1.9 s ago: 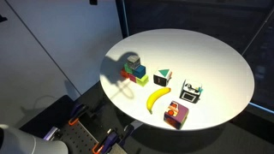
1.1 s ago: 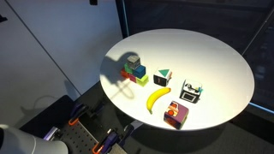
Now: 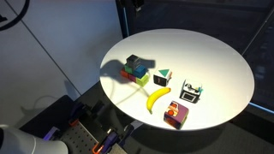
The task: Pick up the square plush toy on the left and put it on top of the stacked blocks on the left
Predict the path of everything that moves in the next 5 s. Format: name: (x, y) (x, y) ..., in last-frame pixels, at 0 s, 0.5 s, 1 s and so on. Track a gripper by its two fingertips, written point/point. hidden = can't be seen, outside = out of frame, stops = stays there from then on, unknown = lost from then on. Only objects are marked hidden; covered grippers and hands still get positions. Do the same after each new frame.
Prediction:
gripper: (137, 16)/(125, 9) (145, 23)/(132, 16) (155, 31)/(141, 24) (162, 43)/(149, 37) (164, 47)/(150, 41) (164, 47)/(151, 41) (165, 55)/(152, 49) (171, 62)/(156, 57) (172, 65)/(157, 61) (172, 69)/(157, 65) (171, 73)/(157, 68)

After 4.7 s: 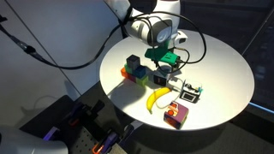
black and white plush cube with green triangle: (163, 77) (163, 77) (163, 77) (163, 77) (166, 77) (169, 70) (168, 62) (164, 56) (158, 51) (151, 46) (146, 47)
gripper: (172, 71)/(158, 67) (170, 73)/(156, 68) (170, 75)/(156, 70) (169, 79)/(157, 74) (169, 78)/(162, 75) (172, 70)/(167, 69) (170, 62)/(166, 61) (166, 54)/(161, 53) (162, 48)/(157, 47) (154, 45)/(149, 44) (148, 45)/(144, 45)

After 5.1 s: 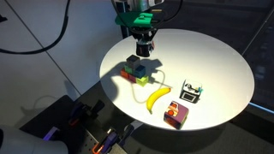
black and white plush cube with green triangle: (145, 47) (141, 48) (136, 49) (133, 51) stops
gripper: (147, 47)/(142, 46) (142, 48)/(138, 48) (137, 49)/(133, 48) (134, 50)/(130, 49) (133, 52)/(130, 50) (134, 52)/(130, 51) (134, 53)/(131, 52) (138, 54)/(127, 50) (139, 53)/(126, 48) (139, 51)/(126, 46) (138, 48)/(124, 43)

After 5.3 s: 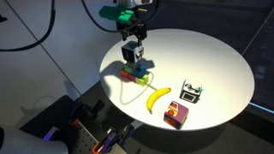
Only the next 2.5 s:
gripper: (139, 46)/(126, 41) (143, 41)/(128, 36) (148, 45)/(131, 40) (143, 54)/(124, 48) (136, 53)/(117, 46) (135, 51)/(117, 44)

